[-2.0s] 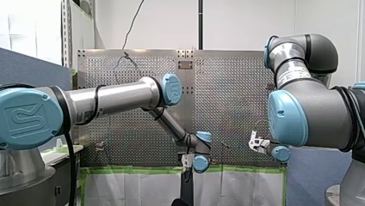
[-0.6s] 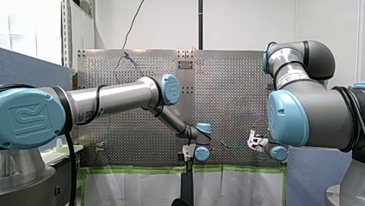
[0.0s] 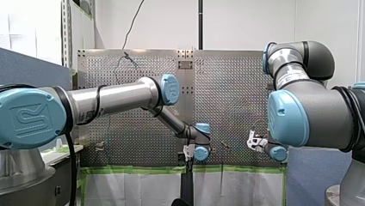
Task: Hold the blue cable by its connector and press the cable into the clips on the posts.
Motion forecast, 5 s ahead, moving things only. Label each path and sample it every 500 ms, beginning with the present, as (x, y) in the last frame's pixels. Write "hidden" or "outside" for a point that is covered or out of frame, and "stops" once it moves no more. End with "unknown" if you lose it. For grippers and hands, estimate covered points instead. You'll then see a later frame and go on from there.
robot's left gripper: (206, 146) (204, 142) (205, 148) (216, 157) (223, 153) (226, 146) (224, 151) stops
robot's right gripper: (257, 140) (257, 140) (256, 141) (255, 143) (254, 145) stops

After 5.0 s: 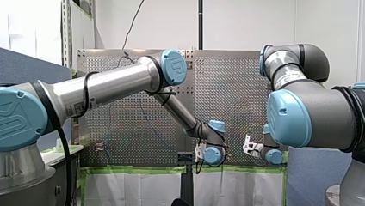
blue cable: (161, 141) (161, 141) (161, 142) (161, 142) (160, 146) (159, 150) stops
robot's left gripper: (223, 151) (219, 152) (219, 152) (219, 155) (218, 156) (217, 159) (211, 154) (204, 166) (205, 165) (215, 159) (210, 172)
robot's right gripper: (253, 147) (252, 149) (252, 153) (257, 142) (258, 152) (258, 157) (256, 156) (256, 154) stops

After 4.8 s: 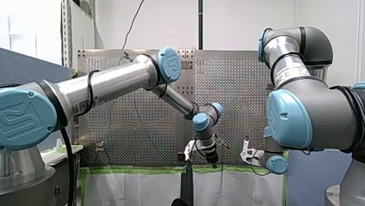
blue cable: (159, 151) (159, 151) (159, 151) (159, 151) (159, 152) (159, 152) (161, 152) (166, 154) stops
robot's left gripper: (214, 164) (203, 182) (206, 177) (209, 166) (208, 172) (206, 176) (202, 188) (196, 203) (196, 204) (202, 204) (199, 203)

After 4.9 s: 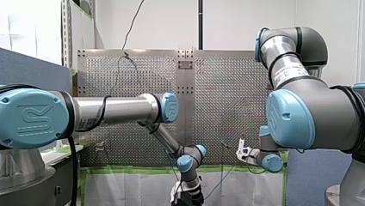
blue cable: (168, 155) (164, 153) (159, 151) (158, 146) stops
robot's left gripper: (200, 204) (197, 192) (204, 175) (208, 159) (202, 157) (205, 157) (212, 154) (212, 150) (214, 150) (216, 146) (217, 148)
robot's right gripper: (249, 153) (252, 153) (253, 153) (254, 153) (259, 152) (259, 152) (258, 150) (261, 149) (263, 147) (261, 143) (259, 142)

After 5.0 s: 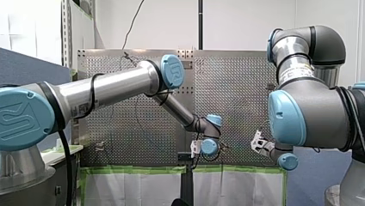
blue cable: (160, 145) (160, 144) (160, 143) (161, 141) (162, 139) (164, 137) (165, 135) (165, 135) (165, 136) (164, 130) (162, 126)
robot's left gripper: (217, 148) (216, 146) (214, 146) (213, 146) (212, 149) (212, 149) (214, 138) (213, 140) (214, 141) (215, 135) (212, 125)
robot's right gripper: (259, 142) (259, 142) (259, 142) (259, 144) (261, 142) (260, 139) (262, 137) (261, 135) (259, 133) stops

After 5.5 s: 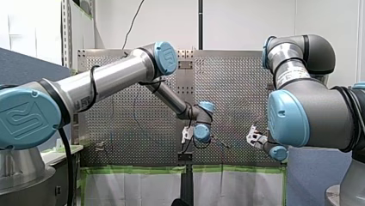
blue cable: (156, 138) (152, 143) stops
robot's left gripper: (207, 138) (213, 152) (221, 153) (224, 150) (228, 148) (228, 154) (230, 152) (229, 150) (229, 150) (230, 151) (230, 139)

